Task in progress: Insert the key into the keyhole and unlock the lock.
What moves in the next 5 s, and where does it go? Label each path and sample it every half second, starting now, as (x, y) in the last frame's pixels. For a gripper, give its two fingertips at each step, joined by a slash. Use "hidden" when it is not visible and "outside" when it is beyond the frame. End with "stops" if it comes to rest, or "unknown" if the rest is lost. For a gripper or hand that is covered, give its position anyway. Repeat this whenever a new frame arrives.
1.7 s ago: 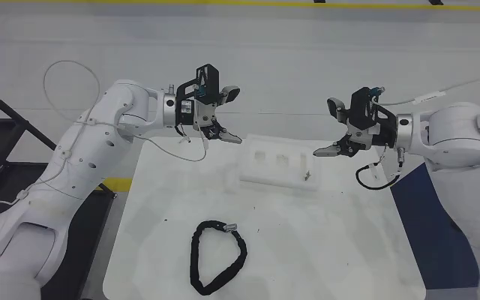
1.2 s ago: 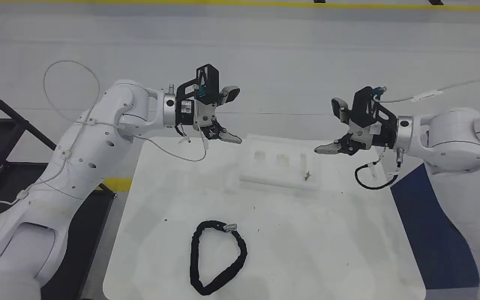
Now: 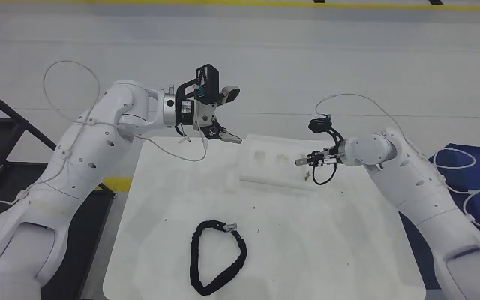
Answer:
small metal key: (307, 176) (307, 176) (307, 176) (307, 176) (307, 176) (307, 176) (307, 176) (307, 175) (307, 170) (308, 166) (311, 163)
robot's right gripper: (294, 163)/(322, 156) (289, 170)/(317, 171) (288, 170)/(316, 172) (288, 172)/(317, 168) (293, 178)/(312, 174) (299, 175)/(309, 173) (302, 176)/(308, 175) (305, 174)/(305, 174) (306, 165)/(306, 165) (305, 165)/(306, 165) (314, 158)/(315, 158)

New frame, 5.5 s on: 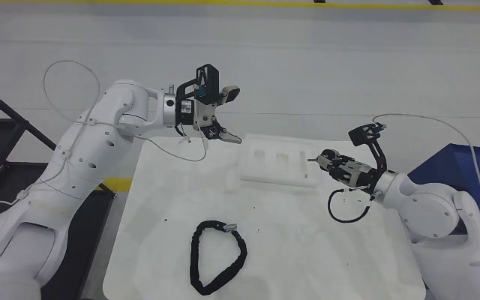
robot's left gripper: (238, 90)/(241, 144) (230, 117)/(233, 164) (236, 155)/(233, 198) (235, 175)/(228, 216) (235, 175)/(228, 216) (232, 198)/(223, 240) (228, 208)/(217, 249) (232, 212)/(220, 248) (231, 226)/(229, 232) (235, 219)/(234, 225) (240, 214)/(239, 221)

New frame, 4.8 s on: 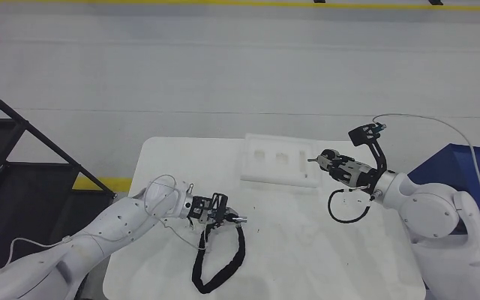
small metal key: (316, 160) (308, 171) (306, 172) (303, 177) (293, 187) (286, 198) (278, 209) (274, 213) (271, 218) (269, 217) (273, 202)
black chain lock: (219, 252) (220, 247) (218, 247) (222, 241) (234, 222) (240, 217) (246, 212) (251, 214) (251, 214) (266, 220) (267, 214)
robot's left gripper: (238, 216)/(237, 222) (237, 213)/(236, 220) (232, 211)/(231, 217) (239, 207)/(239, 214) (249, 199)/(249, 207) (254, 193)/(254, 201) (256, 194)/(256, 202) (266, 203)/(265, 210) (269, 203)/(268, 210) (271, 201)/(270, 208) (264, 188)/(265, 195)
robot's right gripper: (316, 158)/(316, 158) (307, 169)/(308, 169) (305, 170)/(306, 170) (302, 174)/(303, 174) (291, 187)/(291, 187) (284, 197)/(284, 197) (277, 208)/(278, 208) (274, 209)/(274, 209) (270, 215)/(270, 215) (268, 216)/(268, 216) (277, 195)/(277, 195)

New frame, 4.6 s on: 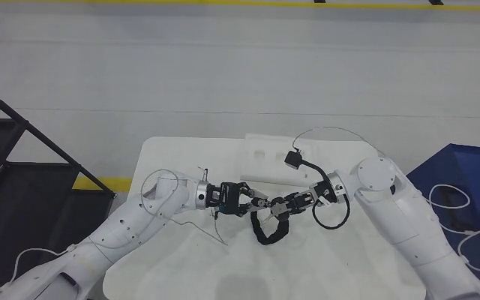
small metal key: (269, 217) (274, 199) (279, 185) (278, 185) (275, 185) (275, 184) (275, 184) (275, 184) (276, 187) (276, 190) (275, 186)
black chain lock: (269, 221) (266, 212) (264, 205) (264, 205) (266, 205) (267, 205) (267, 204) (267, 204) stops
robot's left gripper: (269, 198)/(268, 205) (263, 184)/(264, 191) (260, 179)/(261, 186) (259, 179)/(261, 186) (268, 179)/(269, 186) (269, 178)/(270, 185) (269, 178)/(271, 185) (269, 178)/(270, 185) (269, 178)/(270, 185) (265, 175)/(267, 182) (270, 182)/(272, 189)
robot's right gripper: (270, 213)/(270, 212) (277, 189)/(277, 189) (281, 182)/(281, 181) (278, 185)/(278, 184) (274, 184)/(274, 184) (274, 184)/(274, 184) (273, 184)/(274, 184) (273, 186)/(274, 186) (272, 188)/(273, 188) (276, 191)/(277, 191) (277, 187)/(278, 187)

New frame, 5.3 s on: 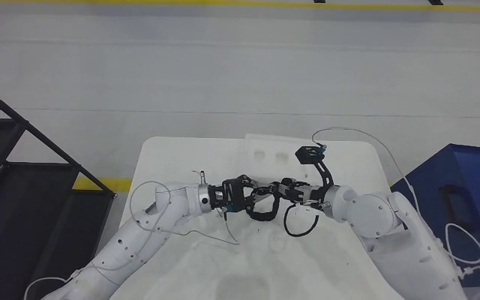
small metal key: (275, 187) (283, 201) (280, 199) (277, 197) (276, 196) (275, 196) (274, 190) (272, 183) (270, 175) (272, 177) (274, 179)
robot's left gripper: (272, 184)/(273, 191) (267, 184)/(268, 191) (271, 191)/(271, 198) (272, 192)/(272, 199) (272, 192)/(272, 199) (273, 192)/(272, 199) (273, 193)/(273, 200) (268, 185)/(269, 192) (262, 177)/(263, 184) (263, 175)/(264, 182) (268, 179)/(268, 186)
robot's right gripper: (277, 187)/(277, 187) (282, 200)/(282, 200) (275, 199)/(275, 199) (275, 198)/(276, 198) (275, 198)/(276, 198) (274, 198)/(275, 197) (273, 197)/(274, 196) (261, 203)/(290, 178) (264, 221)/(289, 180) (263, 222)/(286, 174) (264, 230)/(281, 174)

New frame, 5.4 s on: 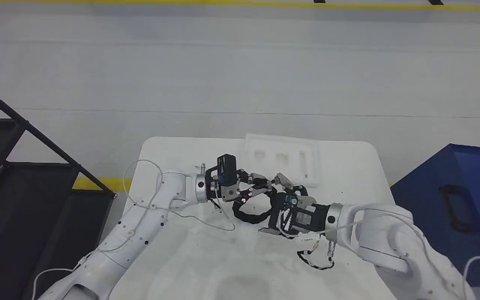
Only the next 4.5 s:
small metal key: (275, 181) (277, 183) (278, 186) (278, 187) (278, 189) (279, 190) (278, 190) (277, 191) (274, 192) (276, 201)
black chain lock: (254, 203) (254, 204) (254, 204) (255, 204) (255, 204) (256, 204) (258, 207) (267, 214) stops
robot's left gripper: (268, 180)/(269, 187) (268, 183)/(269, 190) (269, 186)/(270, 193) (270, 185)/(270, 192) (270, 185)/(270, 192) (271, 186)/(271, 193) (271, 186)/(272, 193) (273, 188)/(273, 195) (264, 189)/(265, 196) (266, 196)/(267, 206)
robot's right gripper: (261, 236)/(275, 179) (276, 218)/(291, 164) (277, 201)/(282, 176) (278, 188)/(279, 185) (281, 192)/(284, 181) (276, 199)/(280, 183) (274, 193)/(275, 192) (274, 187)/(274, 186) (278, 201)/(299, 166) (287, 205)/(309, 164)

